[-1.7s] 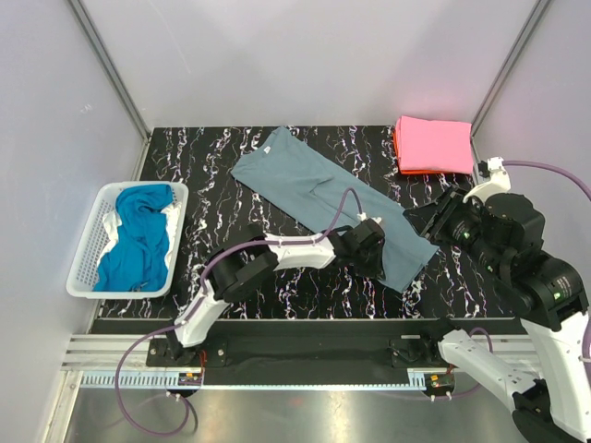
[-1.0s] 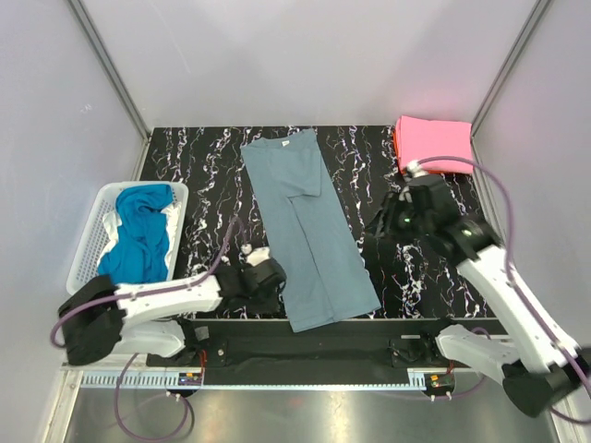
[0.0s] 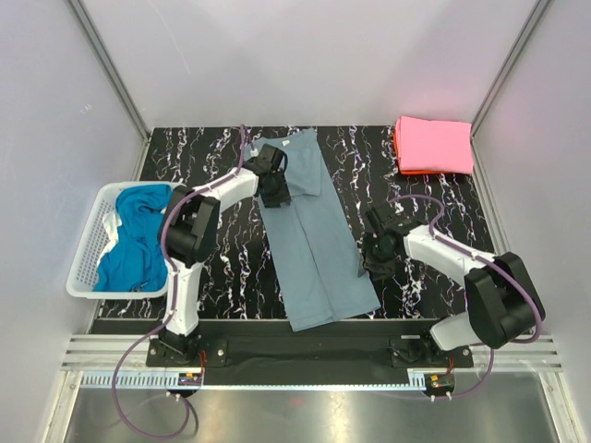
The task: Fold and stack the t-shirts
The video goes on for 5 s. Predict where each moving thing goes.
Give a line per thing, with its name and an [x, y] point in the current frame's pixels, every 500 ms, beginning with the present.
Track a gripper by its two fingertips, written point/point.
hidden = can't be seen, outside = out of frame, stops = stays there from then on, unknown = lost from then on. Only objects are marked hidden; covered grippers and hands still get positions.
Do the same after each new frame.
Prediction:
grey-blue t-shirt: [309, 231] [307, 226] [305, 220] [304, 217] [304, 217] [304, 217] [304, 217] [304, 217] [300, 218] stops
robot's left gripper: [279, 205]/[288, 202] [278, 180]/[287, 177] [274, 215]/[284, 213] [283, 294]/[283, 294] [278, 298]/[280, 298] [280, 298]/[284, 298] [270, 307]/[277, 306] [283, 294]/[292, 293] [263, 307]/[275, 306] [250, 302]/[269, 299] [255, 307]/[272, 303]
robot's right gripper: [359, 275]/[373, 278] [349, 271]/[360, 275] [361, 264]/[361, 264] [361, 289]/[361, 289] [365, 291]/[365, 291] [358, 287]/[358, 287] [360, 289]/[360, 289] [353, 297]/[353, 297] [347, 287]/[354, 289] [348, 295]/[361, 298] [343, 298]/[356, 300]

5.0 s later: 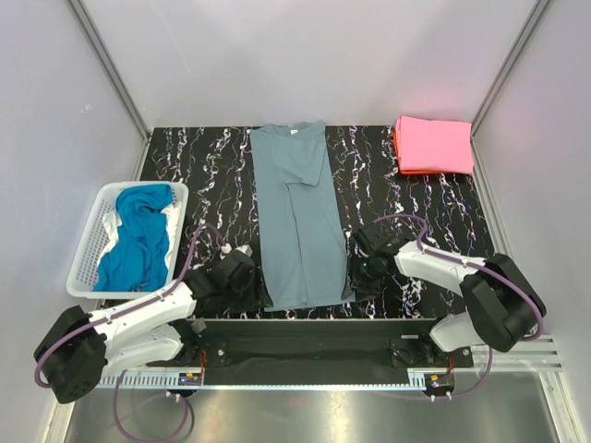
grey-blue t-shirt: [299, 218] [299, 218] [299, 218] [299, 218] [296, 219] [295, 219] [295, 219] [295, 219] [295, 222] [293, 209] [292, 192]
robot's left gripper: [255, 307]/[272, 303] [262, 305]/[262, 305] [250, 306]/[264, 303] [261, 302]/[274, 299] [259, 301]/[260, 301] [245, 303]/[262, 300] [251, 302]/[265, 299] [260, 302]/[260, 302] [263, 307]/[263, 307] [262, 278]/[262, 278] [260, 209]/[260, 209]
robot's right gripper: [343, 298]/[356, 300] [350, 300]/[350, 300] [350, 301]/[363, 303] [351, 301]/[363, 303] [352, 288]/[352, 288] [349, 301]/[349, 301] [347, 300]/[355, 302] [347, 303]/[350, 304] [348, 301]/[348, 301] [337, 267]/[337, 267] [330, 204]/[330, 204]

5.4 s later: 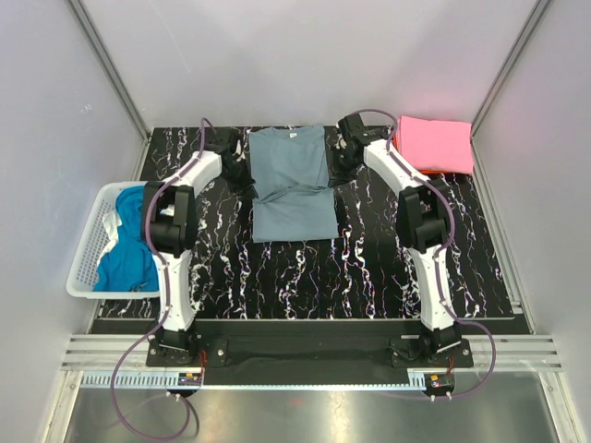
grey-blue t-shirt: [292, 186] [291, 182] [291, 178] [291, 178] [291, 178] [291, 178] [292, 179] [298, 206] [299, 217] stops
robot's left gripper: [256, 196]/[256, 196] [254, 192]/[254, 192] [251, 187]/[254, 185] [234, 184]/[247, 178] [248, 232]/[264, 226] [252, 235]/[265, 231] [260, 233]/[260, 233] [261, 266]/[261, 266] [243, 253]/[255, 250] [266, 236]/[275, 233] [263, 221]/[271, 218]
robot's right gripper: [330, 185]/[330, 185] [328, 177]/[328, 177] [329, 174]/[329, 174] [330, 162]/[343, 164] [335, 200]/[347, 203] [335, 222]/[344, 225] [337, 225]/[337, 225] [347, 262]/[347, 262] [352, 255]/[357, 257] [338, 222]/[338, 222] [337, 217]/[337, 217]

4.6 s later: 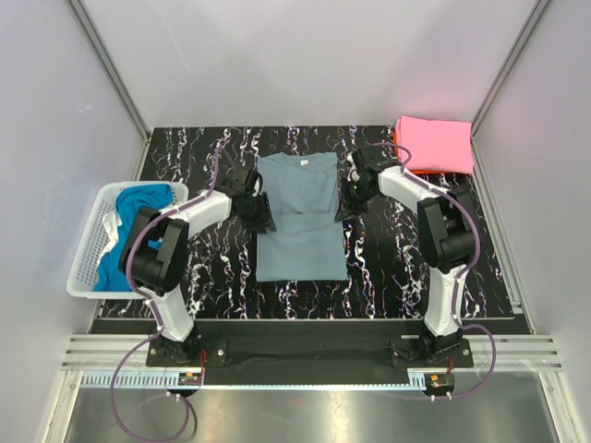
grey-blue t-shirt: [299, 218] [299, 218] [299, 218] [299, 218] [299, 218] [299, 218] [299, 219] [299, 220] [299, 230] [297, 231] [296, 213]
robot's left gripper: [267, 231]/[275, 228] [262, 220]/[271, 217] [252, 212]/[268, 207] [249, 277]/[264, 271] [256, 270]/[265, 266] [261, 268]/[262, 268] [256, 270]/[267, 265] [261, 270]/[262, 270] [261, 282]/[261, 282] [258, 276]/[258, 276] [257, 238]/[257, 238]
robot's right gripper: [336, 220]/[337, 220] [337, 215]/[338, 216] [337, 214]/[349, 216] [344, 271]/[355, 275] [337, 270]/[345, 274] [337, 271]/[344, 275] [341, 276]/[344, 277] [343, 277]/[343, 277] [347, 287]/[347, 287] [346, 274]/[346, 274] [335, 228]/[335, 228]

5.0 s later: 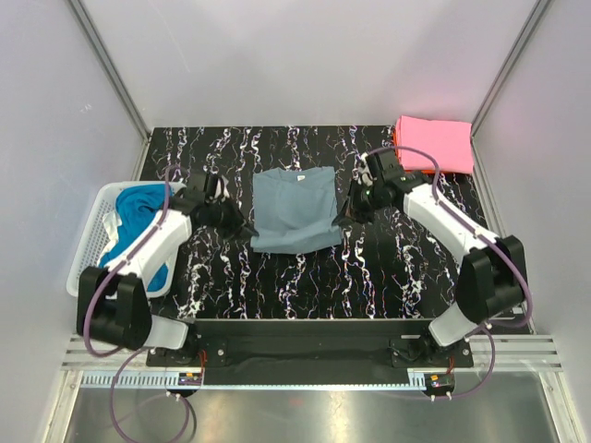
grey-blue t-shirt: [295, 211] [294, 202] [292, 193] [291, 190] [291, 190] [292, 192] [291, 201] [288, 211] stops
robot's left gripper: [257, 234]/[257, 234] [259, 194]/[259, 194] [256, 178]/[256, 178] [245, 152]/[252, 143] [248, 194]/[259, 188] [251, 214]/[259, 209] [265, 237]/[265, 237] [239, 228]/[253, 222] [239, 203]/[250, 199] [244, 192]/[253, 190] [247, 181]/[258, 178]
robot's right gripper: [335, 225]/[335, 225] [339, 187]/[339, 187] [327, 170]/[327, 170] [324, 151]/[334, 155] [331, 187]/[343, 191] [328, 215]/[336, 217] [340, 236]/[340, 236] [334, 218]/[346, 221] [329, 216]/[337, 217] [334, 232]/[338, 232] [323, 182]/[335, 181]

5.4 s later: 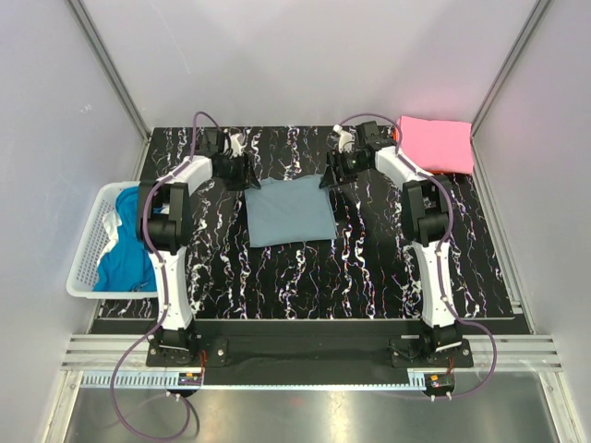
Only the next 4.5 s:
robot's left gripper: [249, 188]/[259, 186] [251, 181]/[261, 179] [252, 178]/[255, 177] [258, 180]/[259, 179] [263, 180]/[264, 180] [266, 169]/[266, 169] [269, 177]/[270, 177] stops
robot's right gripper: [320, 187]/[330, 185] [319, 181]/[325, 179] [318, 181]/[318, 181] [315, 181]/[320, 180] [317, 179]/[317, 179] [317, 180]/[317, 180] [317, 182]/[317, 182] [322, 183]/[322, 183] stops

